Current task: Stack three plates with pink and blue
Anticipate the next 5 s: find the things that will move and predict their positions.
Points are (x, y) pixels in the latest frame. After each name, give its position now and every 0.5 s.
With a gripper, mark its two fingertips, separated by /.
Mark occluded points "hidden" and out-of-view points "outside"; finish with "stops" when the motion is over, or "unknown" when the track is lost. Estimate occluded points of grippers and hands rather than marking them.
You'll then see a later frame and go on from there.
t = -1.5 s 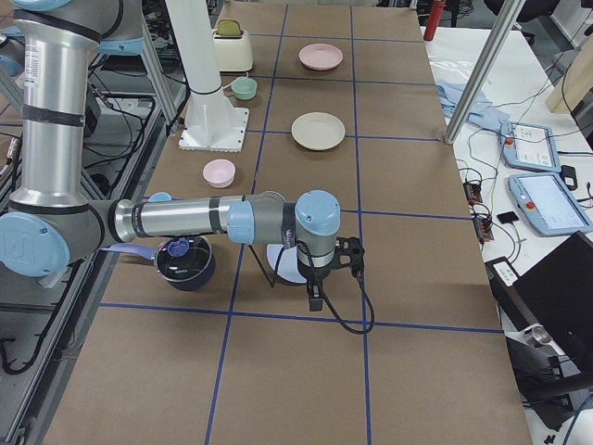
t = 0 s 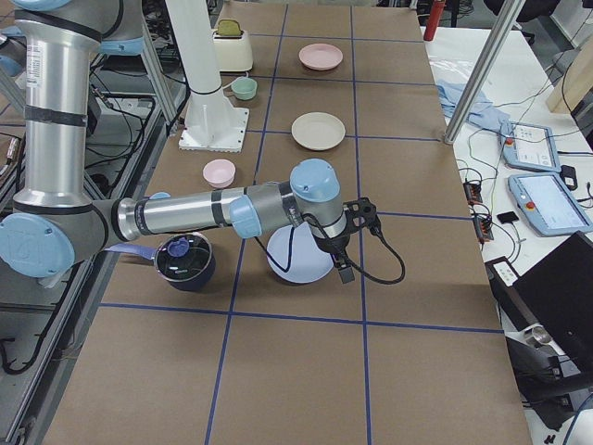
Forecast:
pink plate: (321, 57) (321, 57) (321, 57) (321, 57) (321, 57) (319, 57) (318, 59) (321, 60) (324, 61) (321, 93) (319, 121)
left gripper: (348, 283)/(347, 276) (346, 280)/(345, 274) (344, 277)/(343, 271) (342, 274)/(341, 269) (339, 276)/(338, 271) (337, 277)/(336, 272) stops
right gripper: outside outside outside (323, 25)/(331, 19) (322, 40)/(327, 34) (321, 47)/(324, 42) (321, 48)/(323, 46) (325, 49)/(327, 46) (328, 50)/(330, 47) (324, 80)/(326, 77) (320, 105)/(322, 102)

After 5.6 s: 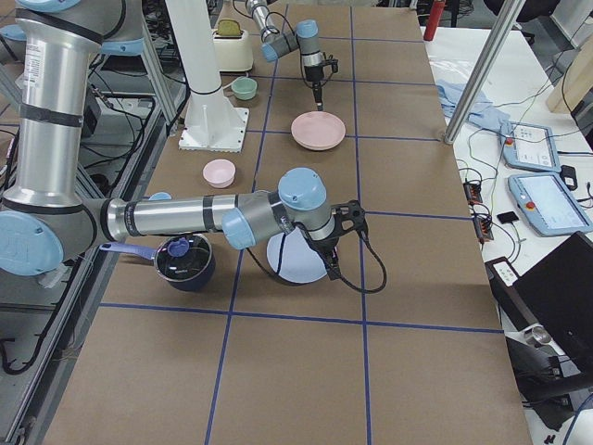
blue plate: (301, 252) (301, 252) (301, 252) (301, 252) (301, 252) (301, 252) (311, 223) (324, 185) (336, 147) (334, 123) (328, 120)
left gripper: (335, 279)/(334, 273) (320, 276)/(321, 270) (306, 275)/(309, 267) (298, 290)/(301, 281) (293, 294)/(297, 285) (289, 294)/(294, 284) (299, 261)/(304, 253) (312, 221)/(316, 213) (325, 180)/(329, 173) (322, 146)/(327, 142) (317, 137)/(321, 133)
right gripper: (319, 111)/(321, 108) (322, 85)/(327, 79) (324, 60)/(334, 52) (326, 55)/(336, 47) stops

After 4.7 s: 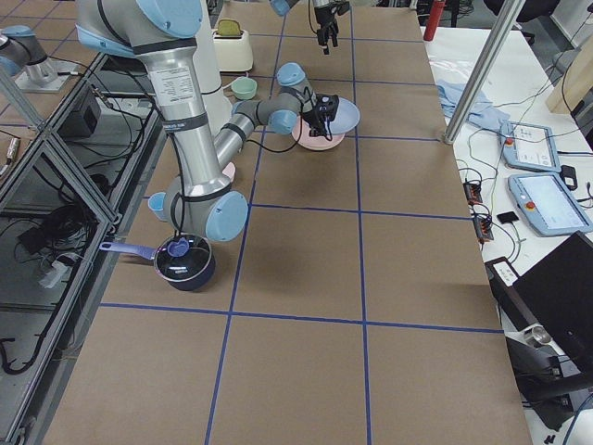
blue plate: (332, 116) (325, 122) (320, 128) stops
left gripper: (320, 135)/(324, 132) (315, 138)/(320, 134) (313, 142)/(318, 138) (334, 174)/(340, 169) (354, 205)/(362, 201) (357, 240)/(364, 235) (325, 282)/(329, 277) (306, 308)/(307, 302) (304, 310)/(305, 304) stops
right gripper: (326, 55)/(335, 46) (326, 55)/(335, 47) (326, 54)/(336, 46) (330, 44)/(341, 36) (334, 34)/(346, 26) (336, 28)/(349, 19) outside outside outside outside outside

